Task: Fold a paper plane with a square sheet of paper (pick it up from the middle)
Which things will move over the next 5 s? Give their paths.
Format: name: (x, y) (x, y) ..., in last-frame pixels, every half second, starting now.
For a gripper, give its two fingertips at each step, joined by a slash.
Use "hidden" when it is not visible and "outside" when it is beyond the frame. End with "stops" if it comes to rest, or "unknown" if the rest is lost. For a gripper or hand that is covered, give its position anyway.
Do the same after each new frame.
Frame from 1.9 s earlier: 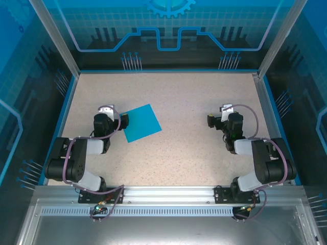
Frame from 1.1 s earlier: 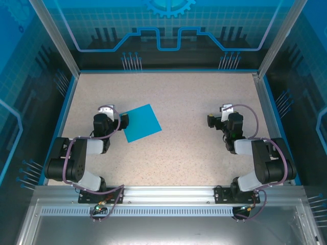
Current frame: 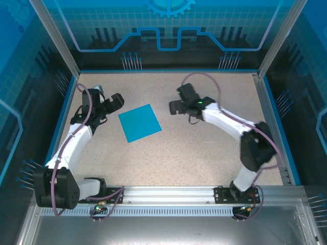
blue square paper sheet: (139, 123) (139, 123) (145, 127) (167, 143) (169, 145) (172, 146) (172, 146) (173, 146) (166, 139) (167, 136) (171, 139)
robot's left gripper: (104, 107)/(119, 99) (103, 114)/(118, 105) (103, 114)/(118, 104) (106, 116)/(121, 106) (114, 134)/(127, 124) (114, 133)/(127, 123) (115, 133)/(128, 124) (116, 134)/(129, 124) (120, 134)/(133, 125) (139, 135)/(149, 128) (156, 137)/(162, 133)
robot's right gripper: (174, 107)/(192, 104) (143, 123)/(158, 115) (147, 129)/(161, 120) (175, 151)/(190, 142) (168, 145)/(185, 139) (164, 148)/(181, 144) (164, 149)/(181, 145) (165, 148)/(180, 145) (163, 142)/(169, 142) (165, 134)/(170, 136) (171, 138)/(180, 140)

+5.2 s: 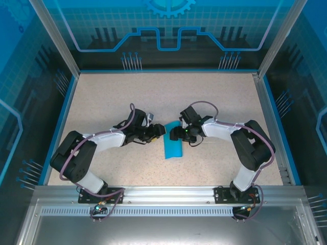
robot's left gripper: (159, 136)/(165, 133) (160, 135)/(166, 132) (161, 133)/(166, 130) (161, 134)/(166, 131) (163, 134)/(167, 131) (163, 135)/(167, 132) (164, 135)/(167, 133) (164, 136)/(167, 133) (167, 135)/(169, 133) (170, 135)/(171, 134) (170, 136)/(170, 136)

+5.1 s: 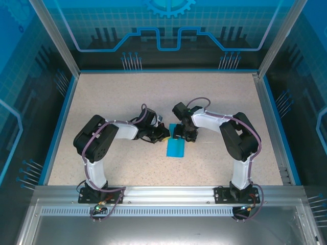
robot's right gripper: (178, 140)/(188, 142) (178, 140)/(188, 142) (176, 137)/(187, 140) (174, 130)/(178, 131) (175, 137)/(177, 137) (178, 139)/(180, 140) (185, 136)/(187, 136) (177, 135)/(178, 135) (185, 130)/(187, 131) (180, 125)/(182, 126) (181, 126)/(183, 127)

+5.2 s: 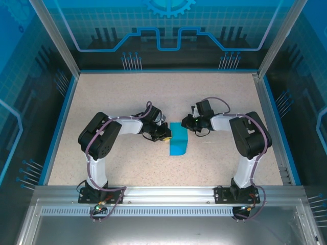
robot's left gripper: (170, 138)/(170, 138) (170, 138)/(170, 138) (170, 138)/(170, 138) (170, 138)/(170, 138) (170, 138)/(170, 138) (170, 138)/(170, 138) (170, 138)/(170, 138) (170, 137)/(170, 137) (162, 129)/(166, 127) (152, 137)/(156, 134) (158, 140)/(160, 138)
robot's right gripper: (182, 125)/(184, 126) (182, 124)/(183, 125) (183, 143)/(185, 144) (184, 147)/(186, 148) (185, 150)/(187, 151) (182, 146)/(184, 147) (182, 153)/(184, 154) (184, 148)/(186, 149) (178, 141)/(181, 142) (171, 149)/(173, 149) (166, 142)/(168, 143)

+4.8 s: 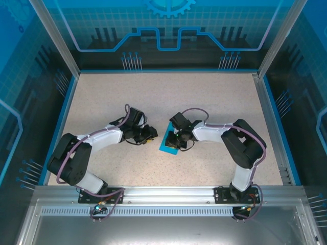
robot's left gripper: (153, 139)/(157, 136) (164, 140)/(166, 139) (167, 138)/(169, 137) (176, 142)/(177, 141) (179, 144)/(180, 144) (178, 147)/(178, 147) stops
robot's right gripper: (167, 145)/(169, 146) (176, 136)/(178, 136) (178, 138)/(179, 138) (177, 137)/(178, 138) (177, 137)/(178, 137) (179, 138)/(180, 138) (180, 139)/(181, 139) (179, 138)/(180, 139) (182, 130)/(184, 130) (182, 129)/(183, 129) (184, 121)/(185, 121)

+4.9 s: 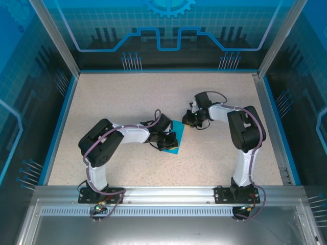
robot's left gripper: (176, 148)/(176, 148) (176, 148)/(176, 148) (178, 129)/(179, 129) (177, 132)/(177, 132) (176, 134)/(176, 134) (176, 134)/(176, 134) (175, 134)/(176, 134) (176, 134)/(176, 134) (176, 134)/(176, 134) (162, 122)/(167, 119) (153, 142)/(160, 137)
robot's right gripper: (183, 123)/(184, 124) (188, 117)/(189, 117) (185, 136)/(186, 137) (177, 142)/(178, 142) (176, 142)/(177, 142) (174, 146)/(175, 146) (175, 153)/(176, 153) (172, 149)/(173, 149) (181, 156)/(182, 157) (176, 137)/(181, 138) (175, 137)/(180, 138)

